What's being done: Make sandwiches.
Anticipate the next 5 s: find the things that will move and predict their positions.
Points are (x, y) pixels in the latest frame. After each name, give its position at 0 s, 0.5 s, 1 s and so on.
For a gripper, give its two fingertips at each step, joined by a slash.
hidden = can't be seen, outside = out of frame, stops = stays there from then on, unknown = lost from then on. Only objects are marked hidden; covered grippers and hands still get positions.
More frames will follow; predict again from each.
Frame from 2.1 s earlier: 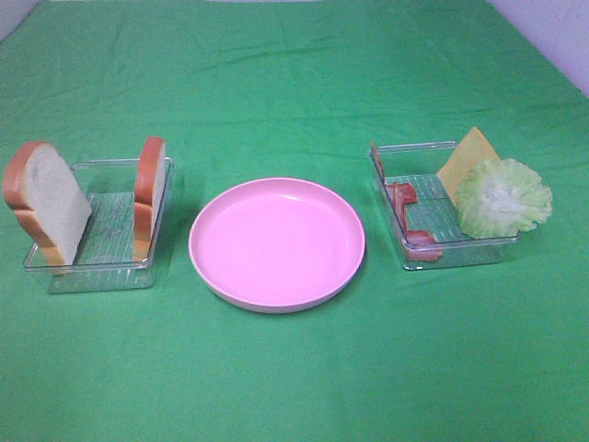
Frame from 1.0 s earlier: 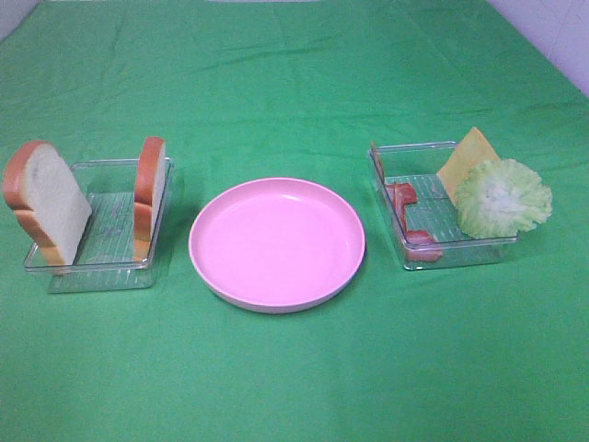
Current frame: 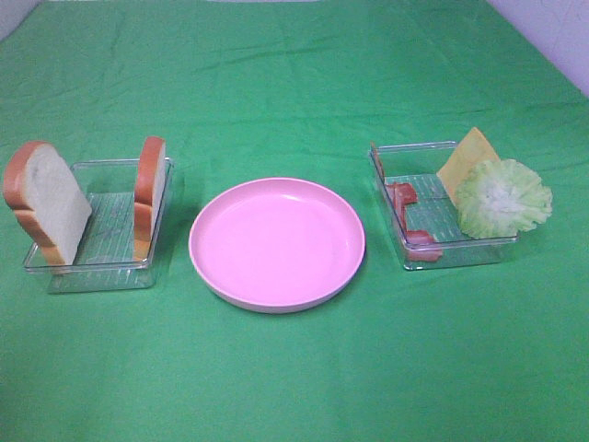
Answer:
white bread slice: (149, 197) (149, 197) (149, 197) (149, 197) (149, 197) (149, 197) (149, 197) (148, 198) (141, 200) (142, 165) (188, 117)
left gripper: outside outside outside (73, 133)/(152, 133) (97, 168)/(170, 170) (112, 178)/(179, 180) (117, 177)/(179, 180) (124, 177)/(175, 181) (127, 175)/(153, 182) (123, 135)/(151, 144) (161, 86)/(189, 93)

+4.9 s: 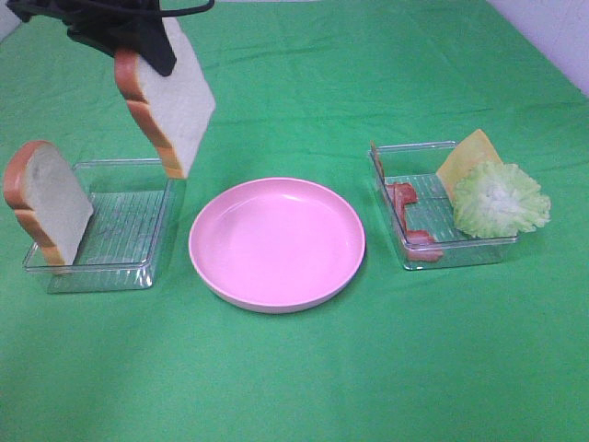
white bread slice: (166, 99) (249, 166) (301, 203) (302, 202) (300, 207) (286, 220) (272, 232) (269, 242) stops
left gripper: (138, 66)/(168, 75) (223, 141)/(247, 142) (276, 184)/(297, 181) (277, 183)/(299, 180) (276, 187)/(298, 185) (251, 198)/(299, 190) (212, 209)/(265, 214) (178, 150)/(232, 167) (96, 88)/(162, 110) (6, 44)/(55, 63) outside

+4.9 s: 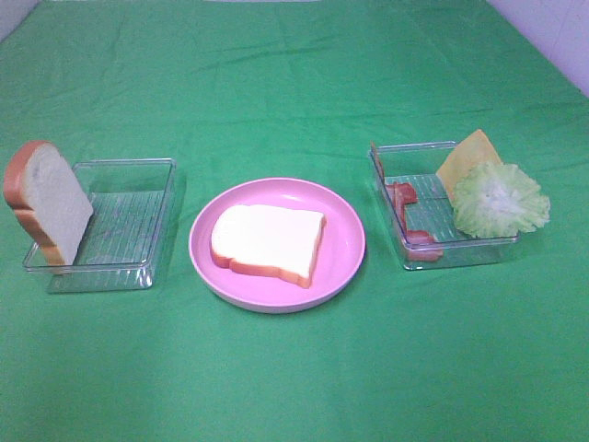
green lettuce leaf: (502, 199) (502, 199) (502, 199) (502, 199) (502, 199) (502, 199) (502, 199) (502, 199) (499, 199) (486, 196) (480, 188)
right gripper: outside outside outside outside outside (532, 155)/(587, 174) (522, 172)/(574, 196) (515, 181)/(562, 205) (508, 188)/(547, 210) (506, 185)/(528, 201) (511, 180)/(518, 190)

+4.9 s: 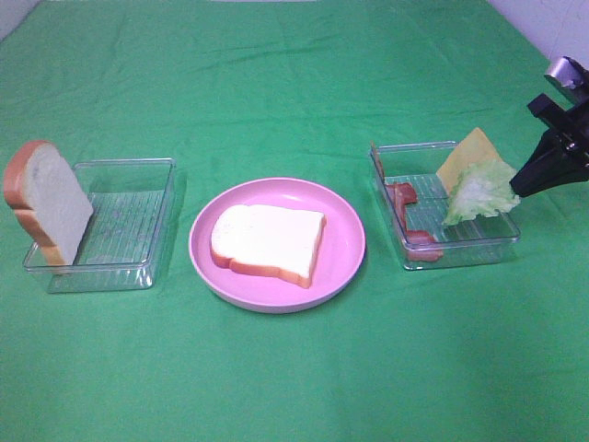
green lettuce leaf: (481, 192) (473, 160) (465, 127) (447, 97) (292, 109) (204, 174) (214, 225) (244, 230) (266, 224) (271, 226) (271, 226)
right gripper: (512, 186)/(519, 195) (504, 143)/(511, 153) (496, 101)/(503, 111) (478, 60)/(484, 71) (319, 60)/(328, 75) (215, 134)/(223, 146) (241, 200)/(247, 210) (275, 208)/(285, 213) (291, 200)/(315, 200) (309, 173)/(371, 174) (372, 179)/(432, 175)

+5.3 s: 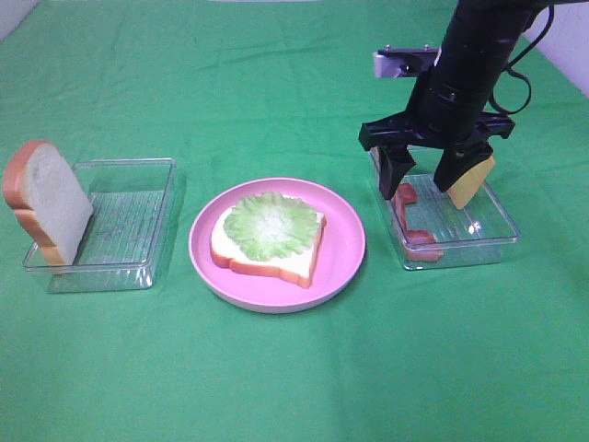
bacon strip: (411, 230) (414, 230) (417, 223) (422, 178) (352, 157) (239, 152) (205, 192) (239, 210) (258, 225) (266, 228) (274, 231)
right gripper: (387, 199)/(441, 192) (394, 206)/(420, 204) (402, 204)/(407, 206) (418, 156)/(423, 158) (351, 123)/(357, 131) (236, 121)/(241, 130) (210, 167)/(215, 174) (254, 194)/(259, 200) (285, 198)/(295, 203) (314, 158)/(344, 163) (342, 118)/(392, 124)

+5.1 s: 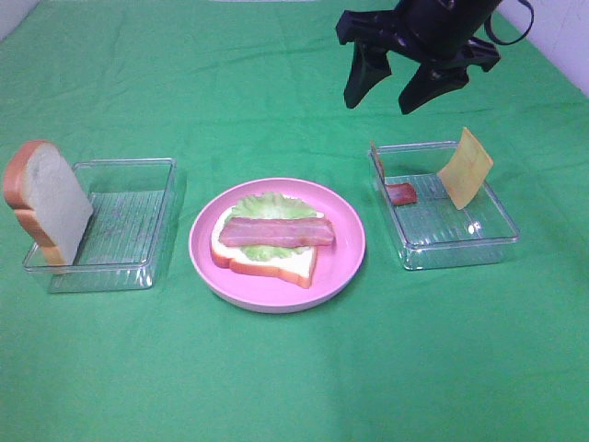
bacon strip: (390, 181) (390, 181) (390, 181) (391, 181) (392, 180) (382, 156) (365, 118) (266, 186) (228, 210) (251, 220) (267, 227)
right gripper: (350, 108)/(405, 113) (362, 114)/(407, 118) (364, 146)/(406, 147) (372, 162)/(398, 162) (378, 165)/(389, 165) (375, 136)/(381, 138) (367, 94)/(373, 97) (259, 165)/(266, 171) (237, 184)/(242, 189) (257, 192)/(283, 191) (271, 197)/(314, 193)

